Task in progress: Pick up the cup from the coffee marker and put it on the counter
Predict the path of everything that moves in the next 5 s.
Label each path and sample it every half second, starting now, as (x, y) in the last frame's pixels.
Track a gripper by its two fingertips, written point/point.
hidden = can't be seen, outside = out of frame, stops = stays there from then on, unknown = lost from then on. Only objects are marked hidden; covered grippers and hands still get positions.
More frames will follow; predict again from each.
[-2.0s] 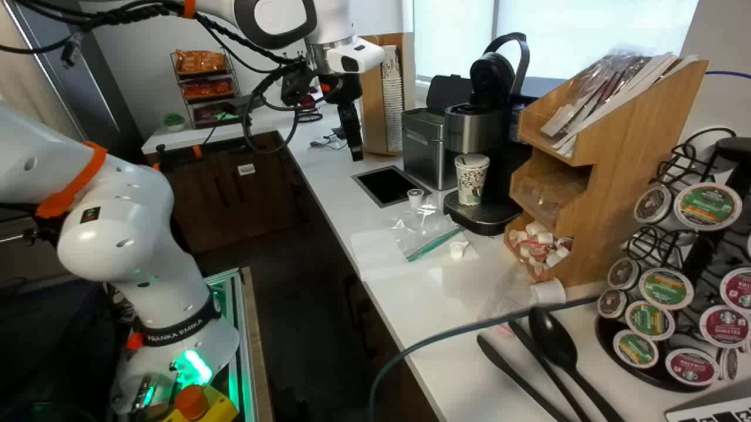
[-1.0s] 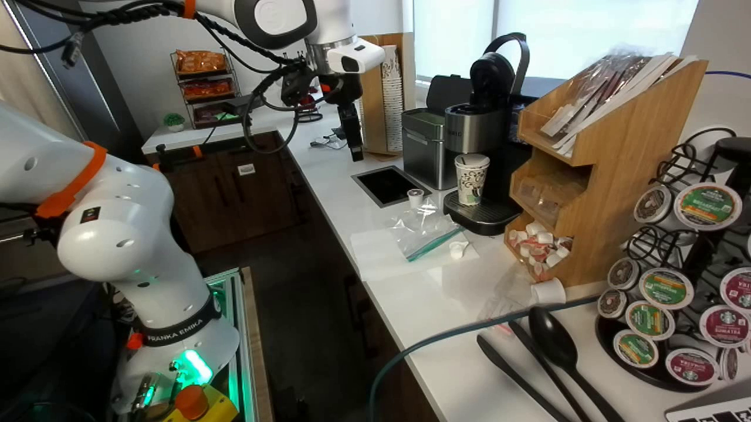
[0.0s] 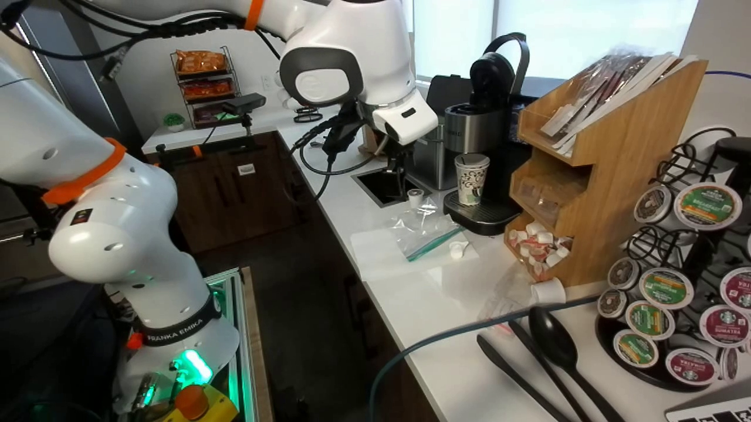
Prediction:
gripper: (401, 201)/(409, 170) (414, 198)/(422, 166) (420, 195)/(434, 163) (420, 187)/(434, 155) (403, 158)/(414, 124) (407, 191)/(421, 162) (410, 205)/(425, 178) (423, 197)/(435, 167) (436, 191)/(447, 160) (438, 194)/(449, 165) (442, 199)/(451, 169)

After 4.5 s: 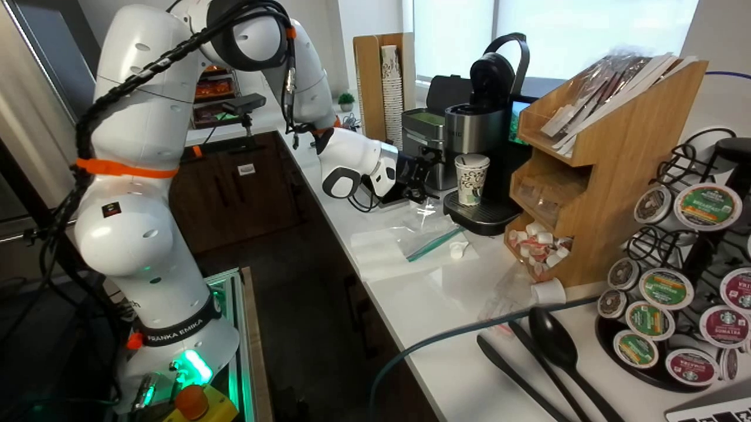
patterned paper cup: (472, 179) (472, 179) (472, 179) (472, 179) (472, 179) (472, 179) (468, 179) (461, 179) (465, 181) (453, 181) (436, 184)
gripper: (438, 196)/(449, 166) (443, 198)/(451, 168) (447, 187)/(451, 157) (451, 187)/(454, 157) (453, 189)/(456, 158) (454, 190)/(458, 160) (455, 191)/(458, 161) (461, 197)/(465, 173) (465, 189)/(466, 182) (445, 188)/(445, 186) (421, 189)/(423, 186)

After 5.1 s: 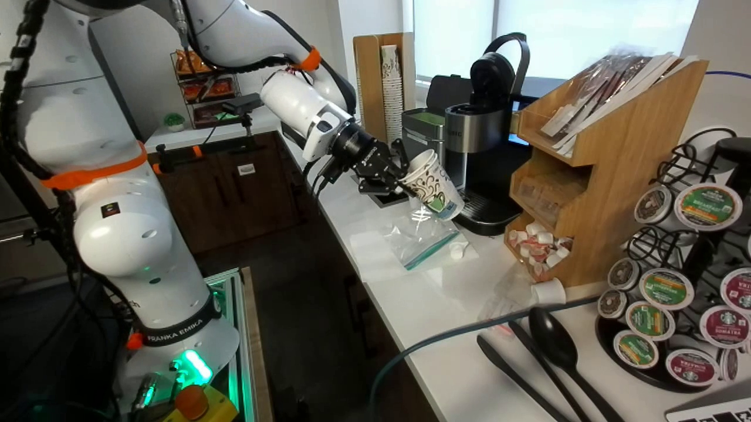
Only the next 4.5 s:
patterned paper cup: (432, 185) (428, 219) (425, 254) (419, 260) (413, 247) (413, 236) (416, 253) (425, 272) (429, 280) (428, 279)
gripper: (416, 195)/(418, 192) (410, 245)/(413, 242) (405, 273)/(408, 271) (416, 269)/(419, 267) (392, 259)/(396, 257) (395, 244)/(399, 242) (393, 262)/(397, 260) (407, 280)/(411, 278) (408, 287)/(426, 282) (409, 249)/(451, 232)

